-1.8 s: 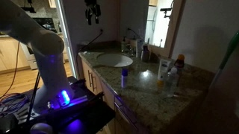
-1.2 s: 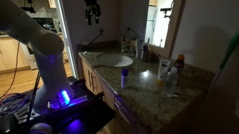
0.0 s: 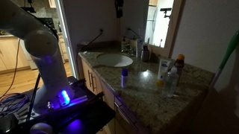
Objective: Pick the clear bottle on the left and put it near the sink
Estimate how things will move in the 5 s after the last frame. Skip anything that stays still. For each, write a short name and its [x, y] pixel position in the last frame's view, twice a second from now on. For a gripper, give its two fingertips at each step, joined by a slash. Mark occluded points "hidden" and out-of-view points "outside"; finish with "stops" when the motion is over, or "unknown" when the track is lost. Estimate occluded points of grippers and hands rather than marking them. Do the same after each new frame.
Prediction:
clear plastic bottle: [171, 83] [171, 83] [171, 83] [171, 83] [171, 83] [171, 83] [171, 83] [171, 83] [171, 83] [171, 83] [172, 77]
gripper: [121, 16]/[119, 18] [127, 16]/[126, 17] [143, 26]/[147, 26] [146, 33]/[153, 33] [157, 55]/[169, 51] [161, 50]/[174, 45] [164, 63]/[179, 59] [163, 69]/[179, 66] [163, 75]/[178, 73] [167, 79]/[181, 78] [167, 80]/[178, 79]

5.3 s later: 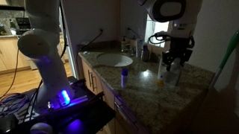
clear plastic bottle: [173, 73] [168, 54] [155, 45] [135, 33] [124, 29] [111, 22] [104, 23] [97, 25] [94, 31] [92, 36] [92, 40]
gripper: [169, 71]/[178, 70] [166, 47]/[175, 44] [152, 41]/[157, 39] [135, 31]/[139, 28] [120, 26]/[122, 23] [109, 19]/[111, 16] [96, 20]/[97, 18] [97, 22]/[98, 19] [92, 31]/[92, 28] [93, 33]/[92, 30] [91, 41]/[90, 39]

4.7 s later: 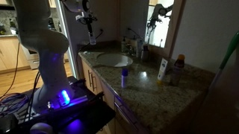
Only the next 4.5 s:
clear plastic bottle: [92, 38] [92, 41] [91, 44] [93, 44] [95, 44] [94, 45] [93, 47] stops
gripper: [92, 36]/[91, 34] [91, 41]/[90, 39] [91, 42]/[90, 40] [92, 41]/[92, 39] [94, 40]/[95, 37] [94, 43]/[95, 41] [92, 45]/[93, 43] [90, 46]/[91, 44] stops

